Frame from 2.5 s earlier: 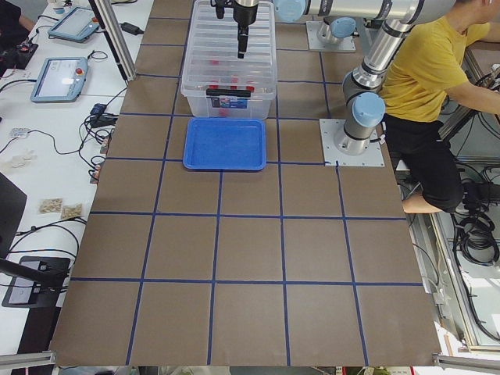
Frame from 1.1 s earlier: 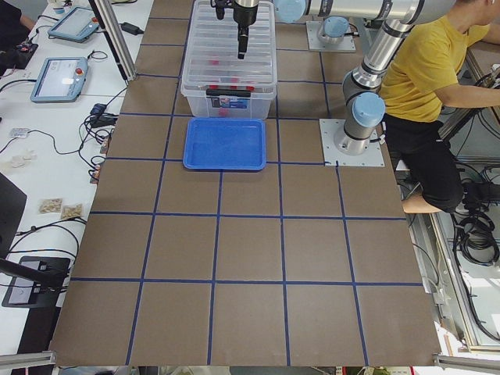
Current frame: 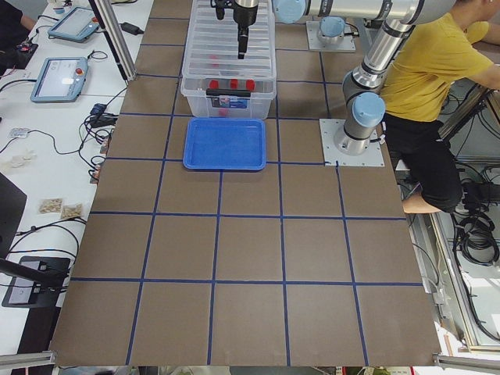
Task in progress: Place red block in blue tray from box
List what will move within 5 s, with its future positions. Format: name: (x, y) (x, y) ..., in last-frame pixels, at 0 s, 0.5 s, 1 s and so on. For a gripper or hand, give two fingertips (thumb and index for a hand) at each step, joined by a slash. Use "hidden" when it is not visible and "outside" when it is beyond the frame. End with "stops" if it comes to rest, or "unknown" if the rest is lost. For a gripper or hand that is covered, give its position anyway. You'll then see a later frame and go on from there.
clear plastic lid: (231, 35) (231, 32) (231, 28) (231, 26) (231, 24) (231, 23) (232, 22) stops
green-handled reacher tool: hidden hidden hidden hidden hidden hidden (455, 219) (442, 205) (426, 189) (422, 179) (420, 171)
human hand on the left: outside outside outside outside outside outside (442, 129)/(435, 139) (445, 131)/(441, 142) (447, 134)/(448, 145) (446, 131)/(445, 142) (443, 128)/(441, 139)
human hand on the right: outside outside outside outside outside outside (455, 56)/(457, 64) (450, 87)/(452, 95) (445, 123)/(446, 132) (444, 121)/(446, 131) (442, 116)/(446, 127)
robot's left gripper: (240, 59)/(240, 43) (240, 59)/(240, 43) (241, 59)/(241, 43) (238, 61)/(246, 47) (232, 70)/(251, 61) (220, 79)/(241, 77) (216, 83)/(236, 82) (215, 88)/(235, 88) (216, 94)/(235, 94) (214, 98)/(233, 99) (213, 101)/(232, 102)
robot's right gripper: (233, 6)/outside (233, 2)/outside outside outside outside outside outside outside outside stops

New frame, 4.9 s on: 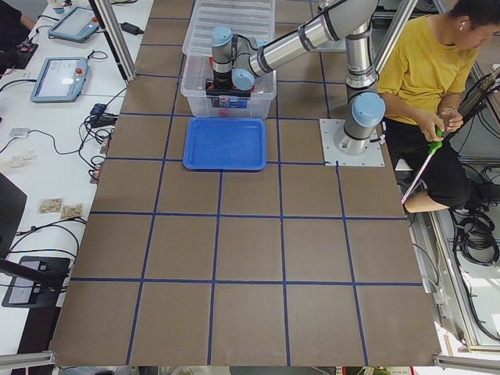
red block: (223, 112) (223, 112) (223, 112) (223, 112) (222, 96) (221, 79) (222, 91) (223, 115) (227, 138) (227, 143) (227, 145)
human hand on the right: (443, 116)/(447, 127) (440, 117)/(442, 128) (437, 118)/(437, 128) (435, 119)/(432, 129) (436, 120)/(435, 130) (438, 120)/(439, 130) stops
robot's left gripper: (214, 101)/(232, 102) (213, 105)/(232, 106) (216, 109)/(234, 109) (221, 109)/(227, 110) (218, 100)/(224, 101) (217, 80)/(223, 80) (211, 86)/(218, 85) (220, 119)/(224, 115) (225, 144)/(226, 138) (225, 148)/(224, 140) (221, 131)/(220, 113)

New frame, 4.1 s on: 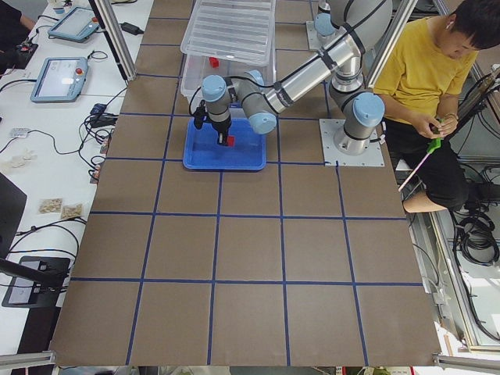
clear plastic lid: (231, 19) (231, 19) (231, 19) (231, 20) (231, 23) (230, 27) (229, 31) (228, 35) (227, 38) stops
human hand on the right: (439, 121)/(437, 130) (440, 121)/(439, 130) (442, 121)/(440, 130) (444, 120)/(442, 130) (446, 120)/(446, 130) (445, 121)/(450, 129) (443, 81)/(449, 80) (444, 55)/(450, 49) (447, 53)/(454, 48) (451, 51)/(458, 44) (447, 59)/(453, 52)
robot's left gripper: (226, 145)/(226, 140) (224, 148)/(224, 138) (222, 126)/(220, 108) (231, 77)/(230, 60) (235, 60)/(237, 44) stops
robot's right gripper: outside outside outside outside outside outside outside (236, 1)/outside (238, 5)/outside stops

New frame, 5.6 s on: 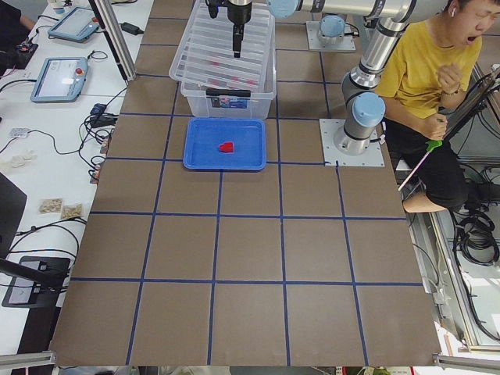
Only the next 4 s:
human hand on the right: (440, 72)/(443, 66) (442, 50)/(446, 42) (445, 28)/(449, 19) (444, 22)/(448, 12) (439, 33)/(443, 23) (436, 46)/(438, 38) (438, 69)/(439, 68) (440, 93)/(440, 98) (441, 105)/(441, 114)
robot's right gripper: (238, 9)/(234, 1) (238, 10)/(234, 2) (237, 10)/(233, 2) (235, 7)/outside (232, 3)/outside outside outside outside outside

